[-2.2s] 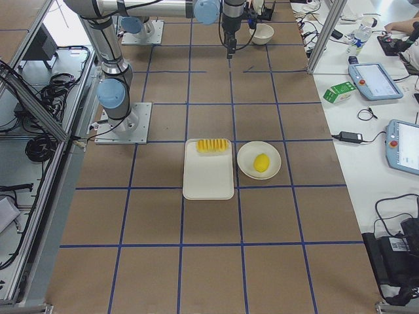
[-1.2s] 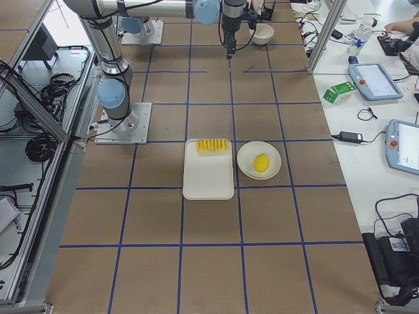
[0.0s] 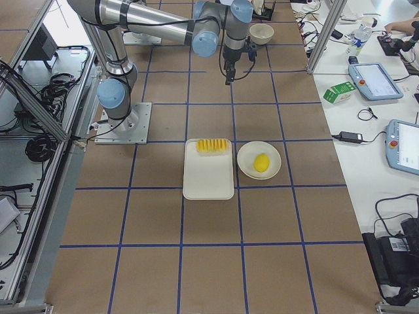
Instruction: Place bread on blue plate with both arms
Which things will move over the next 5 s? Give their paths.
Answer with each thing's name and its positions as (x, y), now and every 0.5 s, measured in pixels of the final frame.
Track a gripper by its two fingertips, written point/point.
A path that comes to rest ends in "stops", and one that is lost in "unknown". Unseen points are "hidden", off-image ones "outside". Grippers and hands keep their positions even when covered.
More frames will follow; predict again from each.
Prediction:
yellow ridged bread: (212, 145) (212, 145) (212, 145) (212, 145) (212, 145) (212, 145) (212, 145) (212, 145) (213, 144) (214, 142) (217, 138)
right gripper: (228, 85)/(229, 81) (231, 97)/(232, 93) (233, 110)/(234, 106) (230, 123)/(232, 119) (222, 136)/(224, 131) (216, 148)/(217, 142) (215, 151)/(216, 144) (214, 154)/(215, 146) (215, 151)/(216, 145) (215, 147)/(216, 142) (218, 141)/(219, 137)

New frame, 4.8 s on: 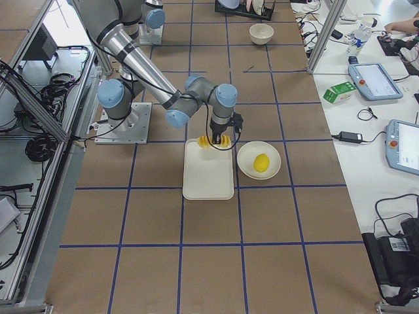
yellow ridged bread: (214, 141) (220, 135) (225, 128) (230, 120) (234, 109) (236, 98) (235, 87) (234, 76) (231, 66) (229, 60) (227, 64)
blue plate: (228, 1) (228, 2) (228, 3) (229, 13) (232, 41) (229, 59) (230, 63) (231, 66) stops
right gripper: (215, 145)/(216, 140) (222, 137)/(222, 133) (228, 130)/(228, 126) (234, 122)/(234, 118) (238, 110)/(237, 106) (239, 100)/(239, 96) (238, 88)/(237, 84) (236, 77)/(236, 73) (234, 67)/(234, 64) (232, 61)/(232, 58) (231, 64)/(231, 60)
left gripper: outside outside outside outside (231, 33)/(231, 30) (229, 50)/(229, 48) (230, 54)/(230, 51) (231, 55)/(231, 53) (230, 48)/(230, 45) (229, 43)/(229, 40) outside

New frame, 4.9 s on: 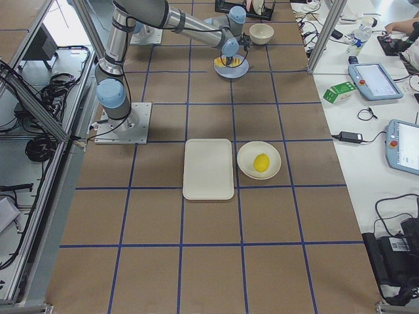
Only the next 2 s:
right gripper: (230, 64)/(230, 60) (234, 64)/(235, 60) (242, 67)/(244, 63) (236, 61)/(238, 57) (228, 53)/(229, 50)

